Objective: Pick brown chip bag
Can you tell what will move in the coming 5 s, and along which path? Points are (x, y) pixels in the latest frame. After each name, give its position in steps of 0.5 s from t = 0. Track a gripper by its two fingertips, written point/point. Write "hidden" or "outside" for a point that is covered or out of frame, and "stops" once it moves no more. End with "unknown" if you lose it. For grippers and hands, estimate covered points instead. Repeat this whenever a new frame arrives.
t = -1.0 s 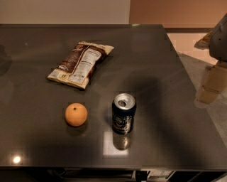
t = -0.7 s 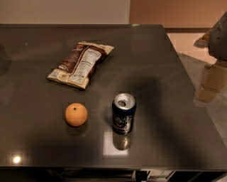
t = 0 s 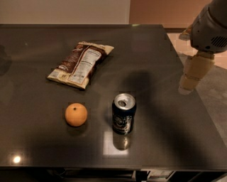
robot gripper: (184, 92)/(180, 37) (173, 83)/(167, 32) (162, 75)/(155, 27) (152, 71)/(142, 26) (141, 66)/(130, 26) (123, 66)/(110, 29) (109, 69)/(92, 35) (104, 71)/(86, 38) (100, 71)/(81, 41) (97, 71)/(79, 45) (92, 69)/(82, 54)

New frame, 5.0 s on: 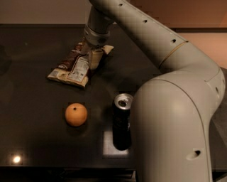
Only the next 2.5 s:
brown chip bag: (80, 64) (81, 62) (83, 60) (88, 55) (93, 51) (96, 48)
robot gripper: (92, 69)/(82, 54) (91, 64)/(86, 57) (92, 59)/(88, 53) (93, 51)/(90, 45) (95, 43)/(92, 37) (96, 38)/(93, 32)

